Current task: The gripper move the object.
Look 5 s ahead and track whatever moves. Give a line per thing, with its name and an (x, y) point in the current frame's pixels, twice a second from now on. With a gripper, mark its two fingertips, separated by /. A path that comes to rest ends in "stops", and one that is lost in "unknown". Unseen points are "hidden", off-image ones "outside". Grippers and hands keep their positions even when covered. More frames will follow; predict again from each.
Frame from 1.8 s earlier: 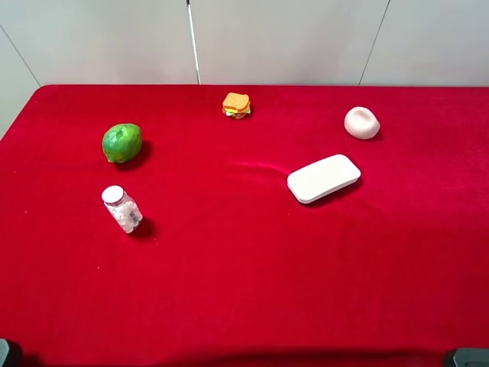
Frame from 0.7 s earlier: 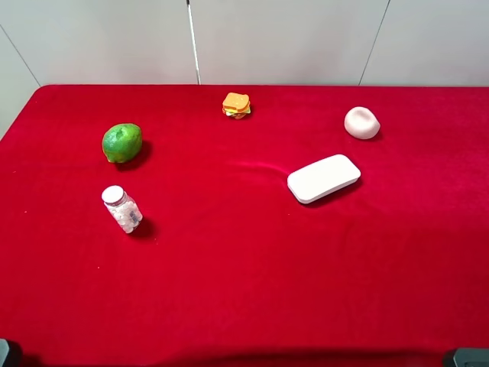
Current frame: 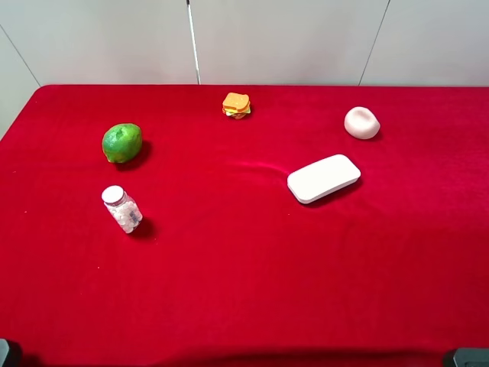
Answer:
black robot gripper: outside outside outside (27, 218)/(2, 205) (71, 222)/(32, 199) (104, 221)/(72, 193) (138, 219)/(112, 188) (148, 219)/(116, 187) (149, 222)/(118, 190) (142, 219)/(120, 196) (135, 218)/(122, 204)

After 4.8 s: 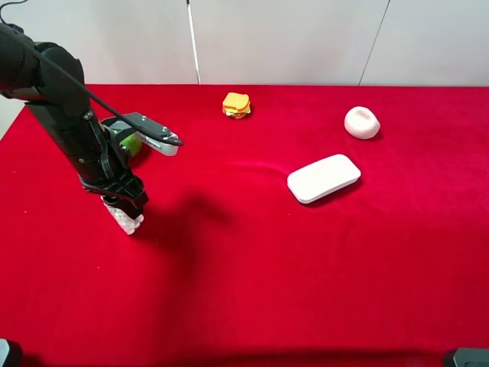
small clear bottle of pink candies: (122, 210) (121, 213) (123, 198) (151, 157) (207, 131) (250, 125) (266, 121) (279, 119) (277, 129) stops
black robot gripper: (135, 216)/(123, 203) (134, 219)/(122, 205) (138, 203)/(125, 189) (166, 162)/(153, 148) (221, 136)/(208, 123) (262, 130)/(248, 117) (277, 126)/(263, 113) (288, 125)/(275, 111) (286, 131)/(273, 118) stops

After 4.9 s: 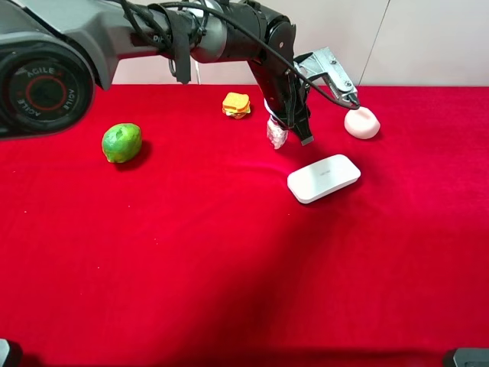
black robot gripper: (287, 131)/(274, 117) (291, 137)/(270, 112) (293, 140)/(264, 105) (287, 131)/(254, 93) (281, 122)/(244, 81) (275, 109)/(233, 65) (214, 128)/(168, 77) (118, 199)/(74, 132) (38, 289)/(0, 225) (21, 320)/(0, 314) outside

